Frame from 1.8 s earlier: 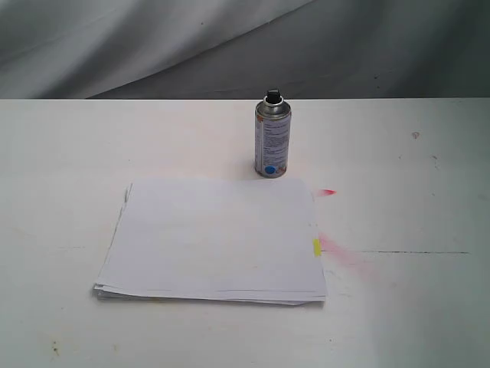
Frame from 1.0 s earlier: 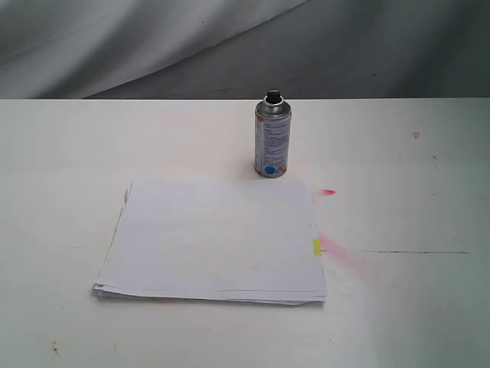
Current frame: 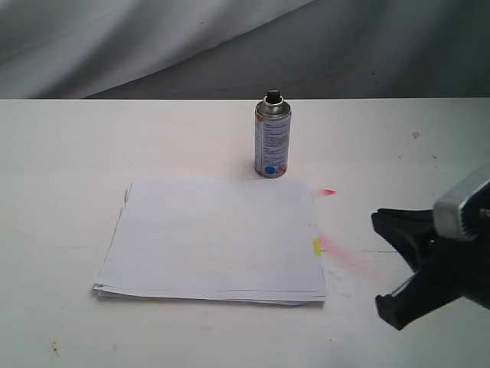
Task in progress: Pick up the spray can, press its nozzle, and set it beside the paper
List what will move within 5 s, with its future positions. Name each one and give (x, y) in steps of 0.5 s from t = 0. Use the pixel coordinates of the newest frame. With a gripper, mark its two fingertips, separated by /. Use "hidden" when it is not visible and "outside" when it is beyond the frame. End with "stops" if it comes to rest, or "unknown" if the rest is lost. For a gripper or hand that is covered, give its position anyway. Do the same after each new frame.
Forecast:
robot's right gripper: (379, 221)/(379, 221) (328, 193)/(328, 193) (327, 156)/(327, 156) (315, 134)/(315, 134) (290, 146)/(290, 146) (279, 160)/(295, 153) (265, 169)/(311, 149) (262, 170)/(306, 152) (253, 159)/(296, 142) (250, 149)/(293, 133) (257, 150)/(288, 138)

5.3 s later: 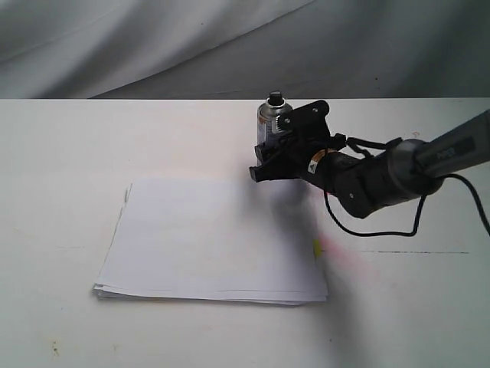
spray can with black nozzle: (274, 138) (300, 109) hidden hidden hidden hidden (303, 153) stops
robot's left gripper: outside outside outside outside outside outside outside outside outside outside (100, 90)/(100, 90)
robot's right gripper: (260, 152)/(291, 140) (286, 131)/(323, 109) (309, 165)/(350, 127) (304, 151)/(339, 100) (307, 179)/(322, 131) (303, 189)/(317, 143) (299, 183)/(316, 138) stops

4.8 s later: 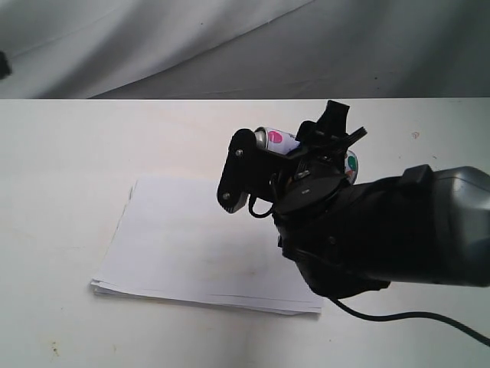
spray can with black nozzle: (302, 153) (302, 155) (302, 156) (302, 157) (301, 163) (300, 169) (300, 169) (300, 169) (300, 169) (307, 170) (309, 170)
robot's left gripper: (13, 63)/(13, 63) (151, 129)/(151, 129) (180, 154)/(180, 154) (182, 118)/(182, 118) (215, 164)/(215, 164) (220, 156)/(220, 156) (226, 172)/(226, 172) (226, 163)/(226, 163) (225, 157)/(225, 157) (239, 164)/(239, 164) (242, 164)/(242, 164)
robot's right gripper: (299, 183)/(316, 137) (299, 183)/(316, 137) (299, 183)/(316, 137) (299, 187)/(314, 142) (301, 198)/(313, 153) (301, 198)/(313, 153) (301, 198)/(313, 153) (301, 198)/(313, 153) (301, 198)/(312, 153) (303, 198)/(315, 153) (307, 199)/(319, 155)

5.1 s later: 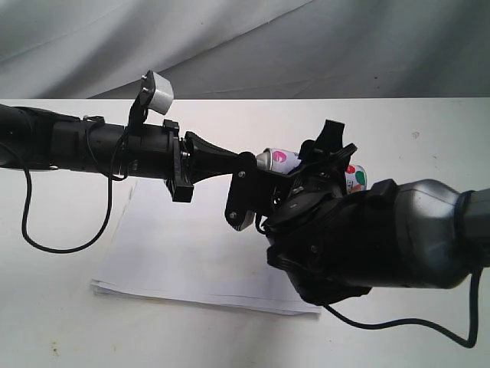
spray can with black nozzle: (309, 170) (309, 170) (312, 173) (299, 172) (323, 127) (396, 65) (441, 138) (427, 145) (420, 140) (423, 95) (393, 126)
robot's left gripper: (242, 164)/(242, 164) (242, 164)/(242, 164) (246, 167)/(246, 167) (178, 138)/(178, 138) (176, 147)/(176, 147) (176, 162)/(176, 162) (176, 166)/(176, 166) (176, 181)/(176, 181) stops
robot's right gripper: (306, 199)/(319, 155) (306, 199)/(319, 155) (310, 202)/(323, 158) (300, 201)/(311, 156) (299, 162)/(331, 116) (380, 75)/(452, 41) (398, 159)/(463, 142) (381, 172)/(443, 158) (382, 172)/(443, 158) (392, 124)/(451, 105) (364, 151)/(410, 133)

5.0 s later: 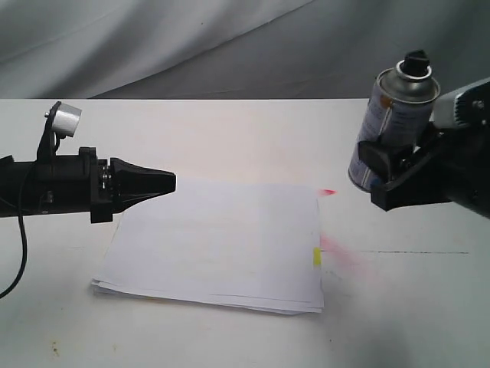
spray can with black nozzle: (393, 126) (366, 181) (359, 196) (359, 199) (359, 199) (358, 203) stops
robot's right gripper: (364, 151)/(410, 133) (345, 199)/(385, 181) (339, 211)/(377, 195) (339, 213)/(377, 197) (339, 215)/(377, 199) (333, 212)/(383, 191) (343, 159)/(408, 138) (408, 120)/(480, 93) outside outside outside

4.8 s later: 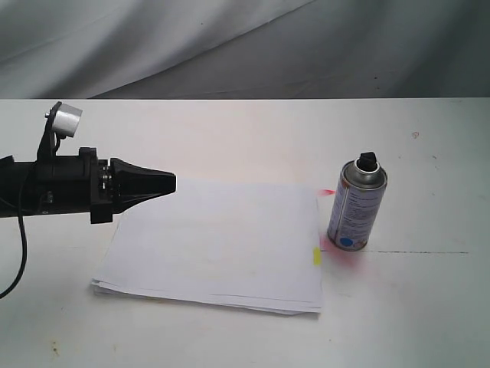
robot's left gripper: (176, 182)/(176, 182) (176, 182)/(176, 182) (136, 126)/(136, 126) outside outside outside outside outside outside outside outside

